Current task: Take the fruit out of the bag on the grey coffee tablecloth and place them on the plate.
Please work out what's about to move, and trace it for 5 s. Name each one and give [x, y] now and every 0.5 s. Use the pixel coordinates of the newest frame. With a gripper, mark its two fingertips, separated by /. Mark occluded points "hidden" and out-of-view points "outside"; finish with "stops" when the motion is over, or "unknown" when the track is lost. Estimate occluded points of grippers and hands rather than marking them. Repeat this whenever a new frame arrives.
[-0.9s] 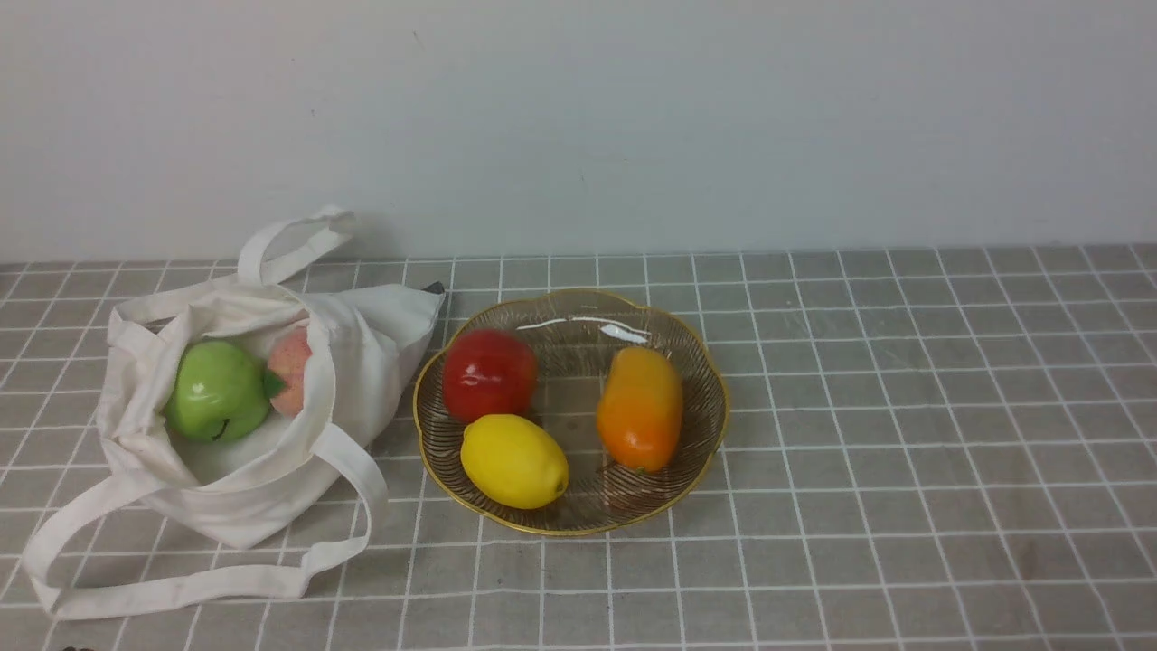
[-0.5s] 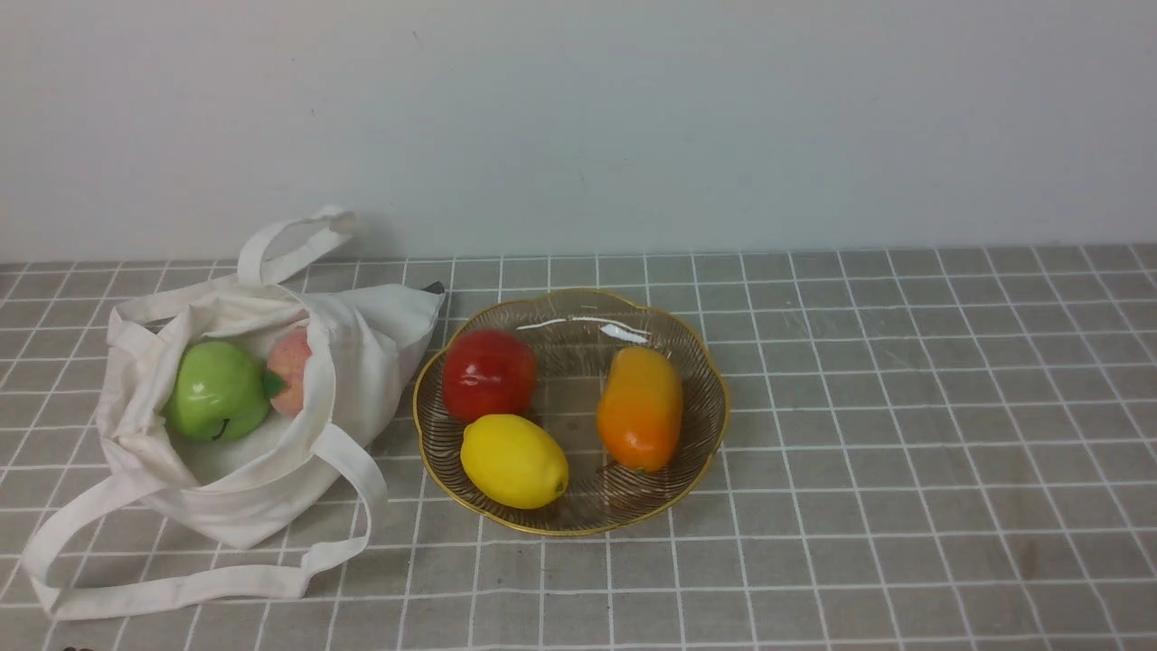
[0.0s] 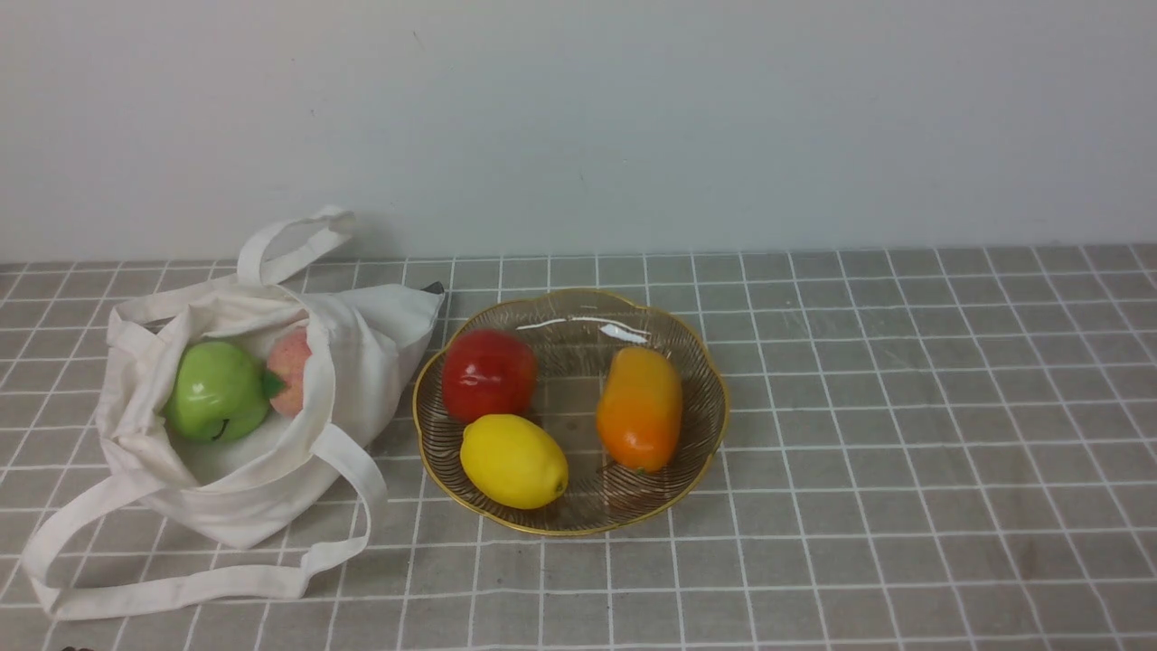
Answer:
green apple: [217, 391] [217, 391] [217, 391] [217, 391] [216, 392] [214, 394] [213, 396] [214, 396] [218, 390] [198, 383] [253, 350]
robot's left gripper: outside [64, 588]/[64, 588] outside [248, 381]/[248, 381] [237, 374]/[238, 374] [205, 389]/[260, 379] [165, 377]/[246, 376] [166, 373]/[248, 368] [182, 368]/[257, 365] [158, 388]/[233, 383] [149, 343]/[227, 333]

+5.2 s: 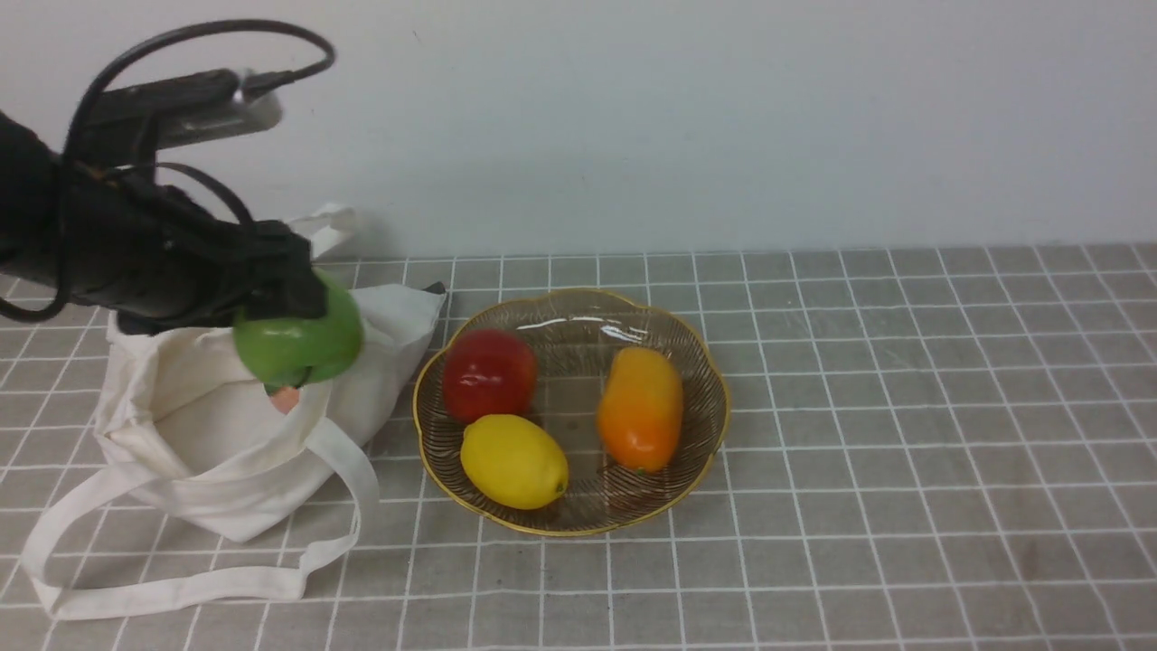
green apple: [298, 331] [578, 347] [571, 396] [577, 382] stops
orange mango: [640, 409] [640, 409] [665, 409] stops
robot's left gripper: [244, 311]/[316, 303] [537, 325]/[601, 333] [529, 335]/[610, 343] [457, 92]/[461, 93] [150, 180]/[150, 180] [114, 425]/[114, 425] outside outside outside stops

